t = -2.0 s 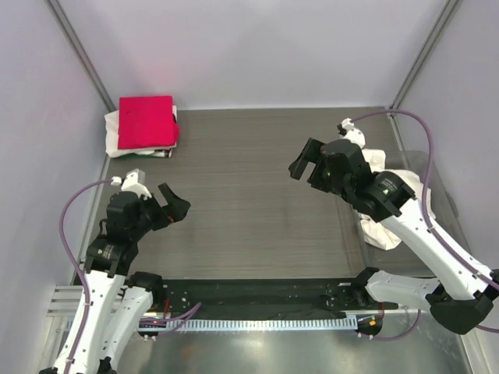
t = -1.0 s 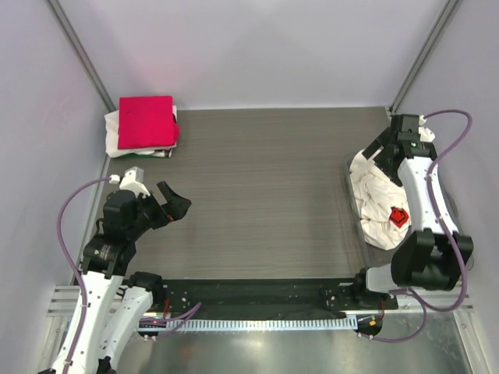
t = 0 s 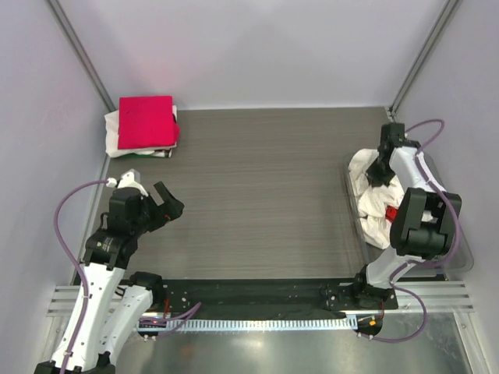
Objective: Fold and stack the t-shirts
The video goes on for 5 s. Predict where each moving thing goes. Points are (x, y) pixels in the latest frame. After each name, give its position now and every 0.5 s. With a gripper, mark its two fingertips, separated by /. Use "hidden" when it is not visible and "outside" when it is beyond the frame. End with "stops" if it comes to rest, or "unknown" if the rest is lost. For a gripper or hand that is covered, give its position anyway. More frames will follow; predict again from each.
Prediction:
white Coca-Cola t-shirt: (388, 198) (281, 149) (219, 186) (218, 188) (218, 188) (218, 188) (218, 188) (237, 209) (239, 213) (241, 216) (242, 218)
robot's left gripper: (158, 216)/(182, 204) (156, 216)/(180, 203) (149, 221)/(174, 206) (140, 217)/(166, 202) (144, 217)/(169, 202) (132, 214)/(159, 197) (131, 216)/(157, 198) (165, 237)/(184, 220) (191, 250)/(211, 240) (226, 252)/(245, 249) (228, 262)/(249, 260)
robot's right gripper: (371, 184)/(371, 184) (319, 70)/(319, 70) (315, 187)/(339, 199) (238, 229)/(264, 227) (213, 238)/(237, 233) (194, 245)/(212, 237) (211, 238)/(212, 238) (278, 257)/(278, 257) (286, 260)/(286, 260) (294, 258)/(294, 258) (299, 254)/(300, 254)

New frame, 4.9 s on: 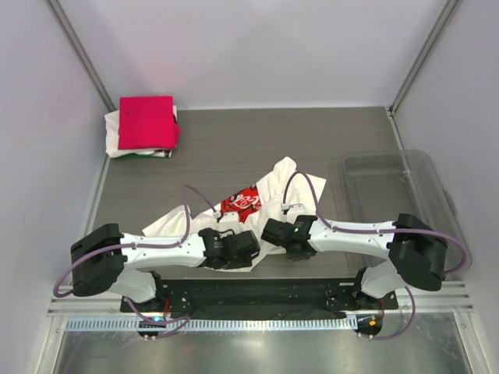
white Coca-Cola t-shirt: (242, 218) (243, 219) (244, 220) (241, 218) (239, 225) (239, 227) (239, 227) (239, 227) (239, 227) (239, 214) (254, 194)
robot's left gripper: (229, 261)/(247, 259) (236, 263)/(254, 263) (252, 252)/(252, 252) (163, 189)/(163, 189) (145, 229)/(160, 212) (225, 225)/(240, 223) (254, 223)/(267, 222) (250, 229)/(262, 230) (253, 228)/(253, 228) (231, 171)/(231, 171) (109, 141)/(109, 141)
robot's right gripper: (300, 255)/(300, 255) (297, 254)/(298, 254) (305, 251)/(306, 251) (322, 227)/(323, 227) (326, 224)/(326, 224) (319, 231)/(319, 232) (319, 233)/(319, 233) (319, 234)/(320, 234) (319, 235)/(320, 235) (315, 200)/(315, 200) (355, 153)/(355, 153)

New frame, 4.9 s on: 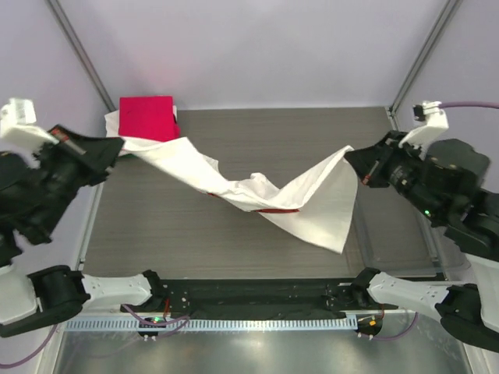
white Coca-Cola t-shirt: (257, 192) (232, 208) (231, 224) (248, 226) (258, 210) (259, 201) (259, 201) (254, 187) (251, 176) stops
robot's left gripper: (125, 137)/(125, 137) (58, 147)/(58, 147) outside (137, 101)/(137, 101) (190, 125)/(200, 124) (175, 157)/(197, 152) (188, 212)/(207, 207) (185, 188)/(203, 184) (172, 171)/(192, 168) (148, 208)/(170, 201) (134, 214)/(158, 203)
robot's right gripper: (348, 153)/(348, 153) (400, 166)/(401, 166) (429, 183)/(429, 183) (348, 136)/(348, 136) (304, 130)/(326, 133) (295, 162)/(321, 167) (285, 194)/(310, 197) (277, 177)/(301, 181) (272, 164)/(296, 167) (214, 225)/(235, 217) (203, 254)/(220, 245)

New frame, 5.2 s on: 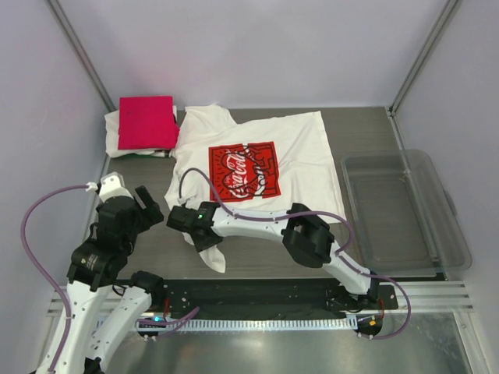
robot's left gripper: (134, 214)/(157, 204) (133, 214)/(156, 203) (148, 211)/(170, 203) (199, 252)/(217, 248) (218, 259)/(219, 259) (175, 254)/(192, 244) (178, 276)/(190, 268) (196, 277)/(197, 277) (171, 227)/(171, 227) (145, 215)/(145, 215) (149, 227)/(149, 227)
robot's right gripper: (205, 247)/(213, 243) (213, 239)/(213, 239) (245, 249)/(271, 253) (269, 221)/(294, 229) (281, 225)/(307, 233) (285, 227)/(311, 235) (287, 228)/(313, 236) (299, 223)/(325, 232) (301, 225)/(327, 234) (304, 226)/(327, 236) (299, 231)/(308, 236)

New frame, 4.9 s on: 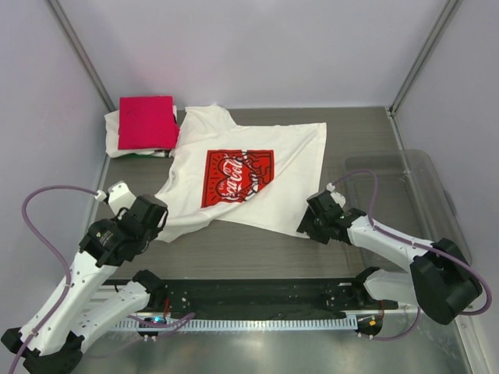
robot's left gripper: (149, 227)/(149, 227) (149, 224)/(149, 223) (155, 226)/(156, 226) (165, 202)/(165, 202) (172, 159)/(172, 159) (171, 154)/(182, 153) (145, 199)/(165, 187) (158, 223)/(172, 207) (160, 214)/(161, 213) (141, 222)/(146, 214) (133, 218)/(144, 202)
robot's right gripper: (298, 230)/(311, 237) (314, 232)/(314, 232) (343, 236)/(344, 236) (341, 228)/(341, 228) (342, 201)/(342, 201) (333, 193)/(340, 197) (315, 177)/(338, 189) (295, 203)/(318, 212) (294, 207)/(316, 215) (297, 214)/(319, 222) (305, 212)/(326, 219)

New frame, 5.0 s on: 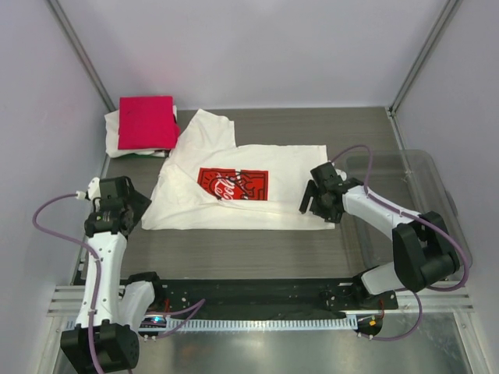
white Coca-Cola t-shirt: (235, 178) (235, 178) (235, 178) (235, 178) (237, 178) (238, 178) (238, 178) (238, 179) (241, 183) (243, 185) (244, 186)
robot's left gripper: (134, 220)/(145, 203) (129, 219)/(144, 204) (129, 219)/(143, 204) (129, 219)/(143, 204) (129, 219)/(143, 204) (134, 218)/(147, 205) (162, 228)/(173, 216) (160, 234)/(170, 223) (159, 245)/(170, 231) (156, 238)/(165, 224) (159, 223)/(160, 221)
robot's right gripper: (304, 212)/(325, 219) (315, 212)/(330, 216) (320, 216)/(330, 219) (324, 219)/(326, 220) (326, 191)/(329, 193) (317, 173)/(338, 181) (289, 207)/(308, 212) (290, 209)/(308, 215) (290, 217)/(309, 225) (294, 225)/(315, 232) (293, 226)/(314, 232)

